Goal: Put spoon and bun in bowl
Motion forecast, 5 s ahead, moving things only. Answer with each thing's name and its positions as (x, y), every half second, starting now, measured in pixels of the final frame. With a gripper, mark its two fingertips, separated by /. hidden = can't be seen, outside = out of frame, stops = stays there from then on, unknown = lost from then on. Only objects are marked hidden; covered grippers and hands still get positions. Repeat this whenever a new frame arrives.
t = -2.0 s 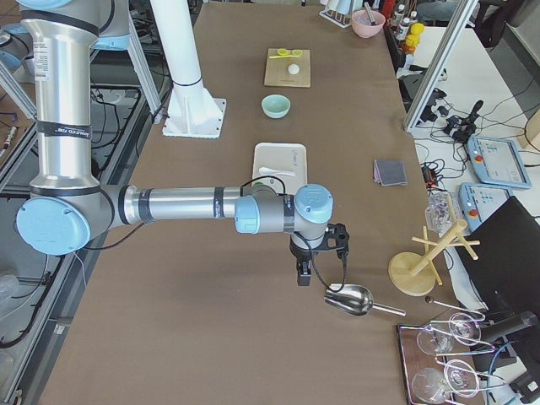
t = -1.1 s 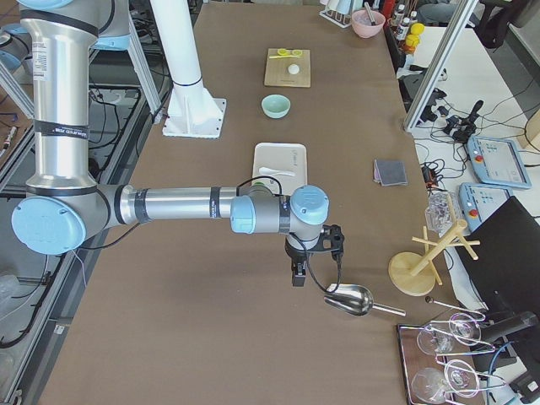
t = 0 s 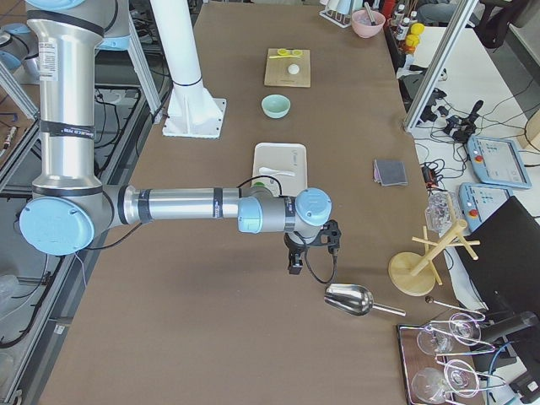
white spoon: (275, 172) (275, 172) (275, 172) (275, 172) (275, 172) (275, 172) (276, 164) (280, 141) (282, 125) (280, 118) (278, 110)
robot's left gripper: outside/(301, 3) outside/(301, 5) outside/(301, 5) outside/(301, 5) outside/(301, 5) outside/(302, 5) (303, 3)/(302, 8) (303, 21)/(303, 28) (302, 34)/(303, 42) (302, 37)/(303, 45) (299, 46)/(302, 54)
robot's right gripper: (291, 240)/(291, 267) (290, 203)/(288, 226) (284, 171)/(284, 190) (279, 168)/(278, 185) (282, 165)/(281, 181) (282, 172)/(281, 178) (285, 169)/(285, 172) (290, 148)/(288, 150) (286, 116)/(284, 118) (281, 105)/(279, 107) (281, 104)/(276, 108)

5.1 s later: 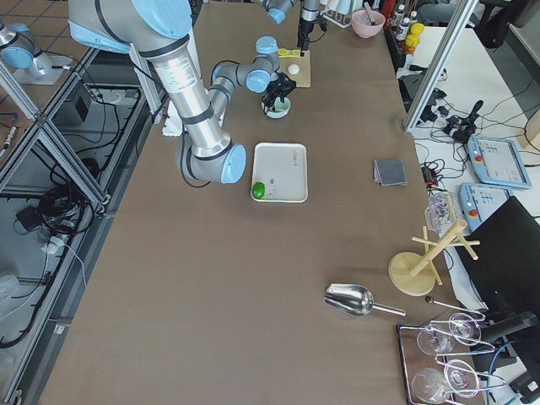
white round bun: (294, 69) (294, 69) (294, 69) (294, 69) (295, 74) hidden hidden hidden hidden (271, 106) (271, 106)
robot's left gripper: (297, 49)/(300, 57) (290, 58)/(292, 66) (286, 63)/(288, 71) (287, 70)/(287, 71) (288, 76)/(288, 76) (269, 94)/(269, 94) (260, 97)/(262, 100) (269, 86)/(274, 96) (291, 68)/(291, 77) (303, 36)/(300, 44) (301, 14)/(298, 22)
robot's right gripper: (282, 103)/(274, 110) (286, 105)/(273, 117) (288, 110)/(275, 122) (290, 110)/(278, 122) (292, 114)/(279, 127) (292, 122)/(280, 136) (293, 124)/(281, 138) (295, 131)/(285, 146) (300, 157)/(293, 174) (306, 186)/(302, 206) (303, 221)/(301, 245)

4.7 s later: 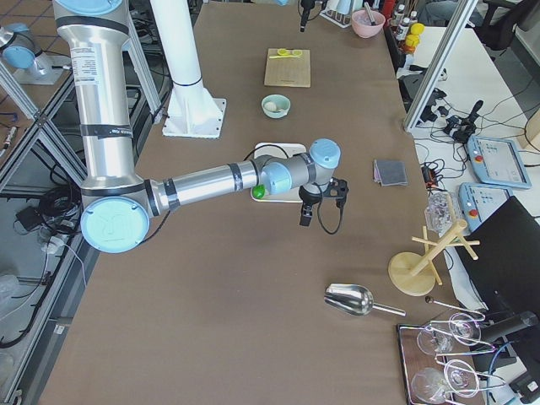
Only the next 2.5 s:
robot's left gripper: (303, 26)/(300, 34) (301, 9)/(297, 17) (299, 6)/(296, 13) stops
robot's right gripper: (305, 201)/(303, 223) (298, 233)/(297, 258) (292, 240)/(291, 267) (292, 244)/(290, 270) stops

